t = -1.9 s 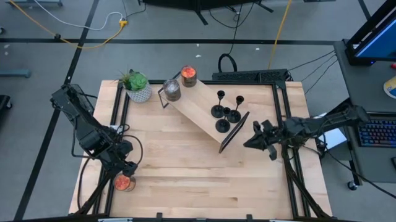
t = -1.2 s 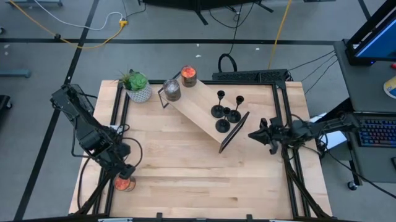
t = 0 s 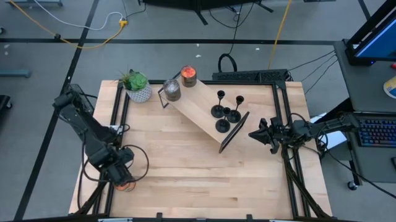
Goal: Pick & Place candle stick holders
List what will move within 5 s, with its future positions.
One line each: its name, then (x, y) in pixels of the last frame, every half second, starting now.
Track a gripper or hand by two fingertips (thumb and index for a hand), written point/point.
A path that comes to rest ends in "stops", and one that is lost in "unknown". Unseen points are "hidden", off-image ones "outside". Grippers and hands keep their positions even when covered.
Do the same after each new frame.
orange candle in glass jar: (124, 183) (124, 183) (124, 183) (129, 184) (146, 179) (169, 150) (191, 120) (193, 100) (194, 96) stops
robot's left gripper: (114, 164)/(123, 176) (115, 166)/(122, 177) (120, 173)/(123, 178) (123, 177)/(123, 177) (137, 174)/(137, 174) (159, 144)/(159, 144) (184, 113)/(184, 113) (184, 95)/(184, 95) (185, 90)/(185, 90) stops

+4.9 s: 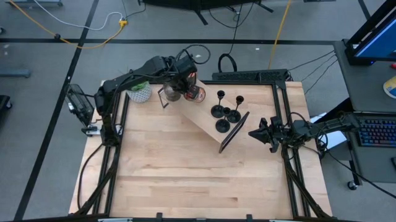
robot's left gripper: (186, 89)/(186, 89) (185, 88)/(185, 88) (186, 86)/(187, 86) (189, 76)/(190, 76) (195, 86)/(196, 87) (195, 90)/(196, 91) (198, 93)/(199, 94) (192, 87)/(193, 88) (181, 104)/(182, 105) (178, 126)/(179, 127) (165, 129)/(165, 130)
robot's right gripper: (249, 133)/(249, 133) (249, 133)/(249, 133) (249, 133)/(249, 133) (249, 133)/(249, 133) (249, 133)/(249, 133) (249, 133)/(249, 133) (249, 133)/(249, 133) (249, 133)/(249, 133) (251, 140)/(250, 140) (251, 145)/(251, 145) (251, 145)/(251, 145)

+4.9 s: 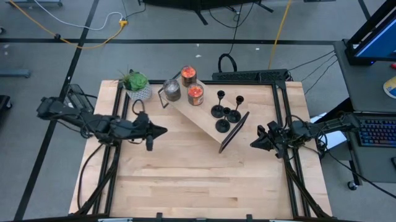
robot's left gripper: (168, 129)/(168, 130) (157, 126)/(157, 127) (152, 122)/(152, 122) (156, 125)/(156, 126) stops
robot's right gripper: (251, 145)/(251, 145) (251, 142)/(251, 142) (252, 141)/(252, 141) (252, 141)/(252, 141) (258, 149)/(258, 148) (251, 139)/(251, 139) stops

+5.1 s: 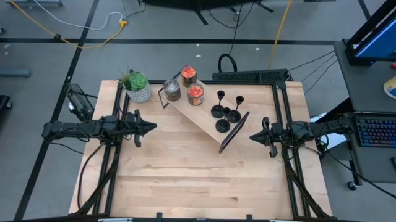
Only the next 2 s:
gloved human hand: outside (390, 195)/(376, 189) (377, 165)/(355, 161) (373, 165)/(351, 162) (373, 165)/(351, 162)

